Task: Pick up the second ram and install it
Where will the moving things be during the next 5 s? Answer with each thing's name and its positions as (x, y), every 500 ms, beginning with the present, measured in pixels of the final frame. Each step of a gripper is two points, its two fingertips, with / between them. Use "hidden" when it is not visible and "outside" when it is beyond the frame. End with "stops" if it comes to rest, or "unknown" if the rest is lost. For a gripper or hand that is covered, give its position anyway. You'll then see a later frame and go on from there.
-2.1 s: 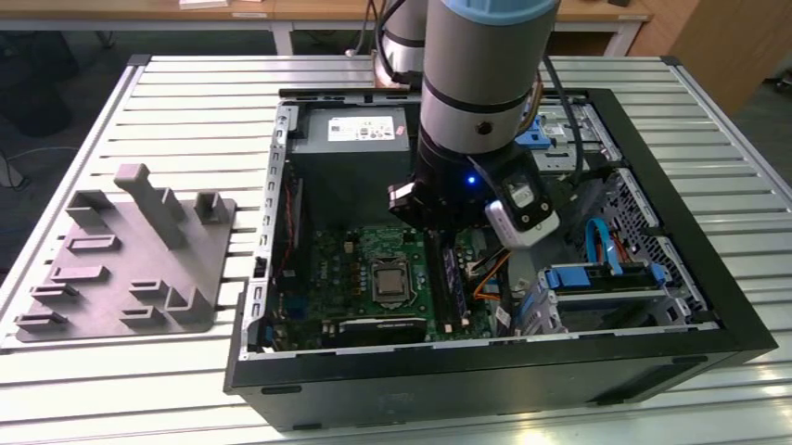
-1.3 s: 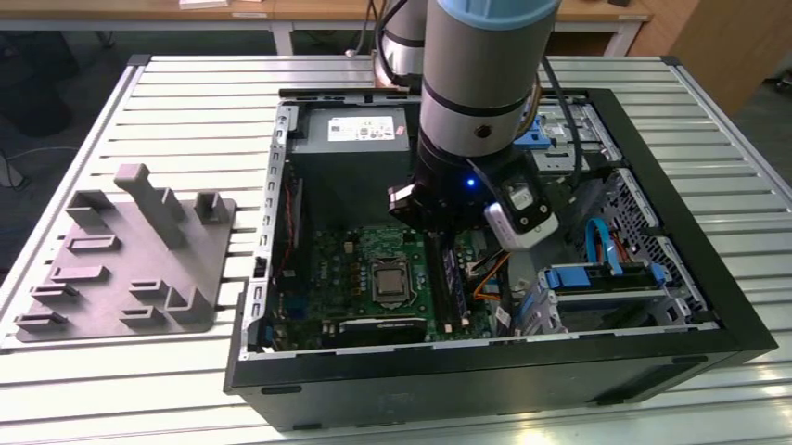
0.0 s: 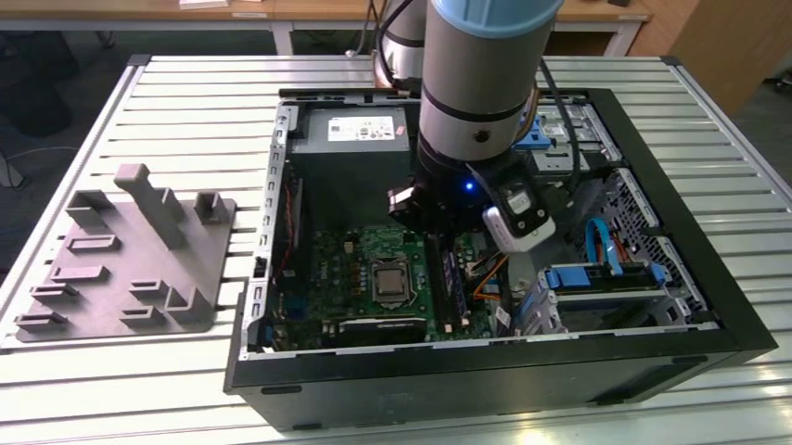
gripper: (446, 250)/(443, 250) (446, 250)/(443, 251) (446, 251)/(443, 251) (446, 253)/(442, 253) (446, 260)/(442, 261) (446, 270)/(443, 270) (445, 273)/(442, 273) (444, 275)/(441, 275) stops

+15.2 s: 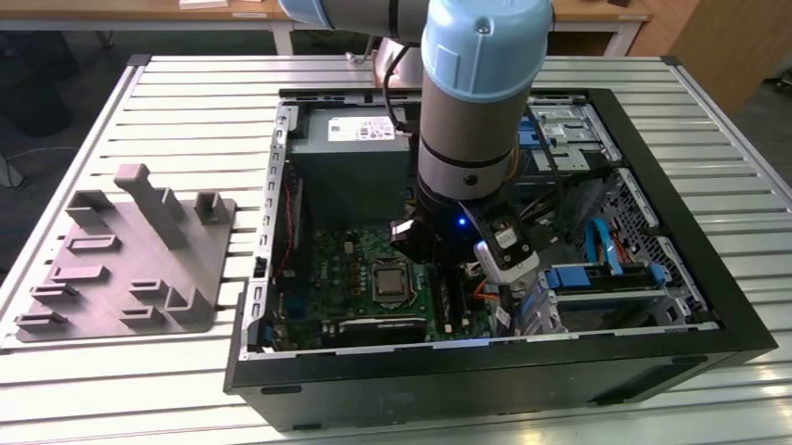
gripper: (446, 275)/(443, 275) (446, 276)/(443, 276) (446, 276)/(443, 276) (445, 277)/(443, 277) (445, 278)/(442, 278) (446, 278)/(442, 278) (449, 278)/(439, 278) (450, 270)/(441, 270) (451, 260)/(445, 260) stops

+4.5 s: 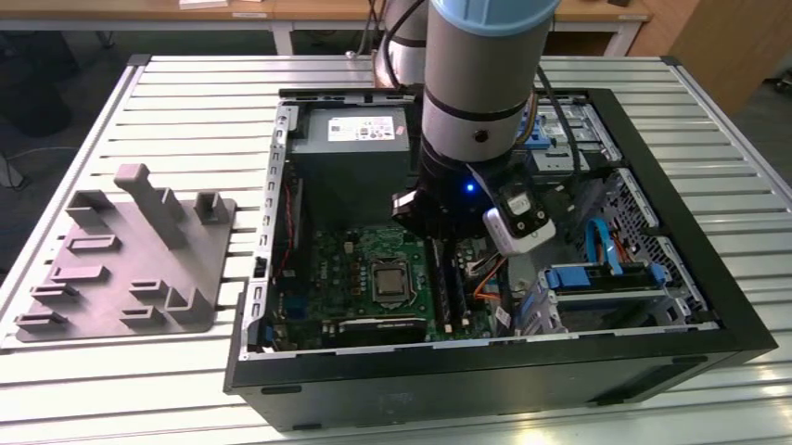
gripper: (448, 256)/(448, 256) (448, 256)/(448, 256) (448, 256)/(448, 256) (448, 257)/(448, 257) (445, 252)/(445, 252) (442, 244)/(442, 244) (439, 240)/(439, 240) stops

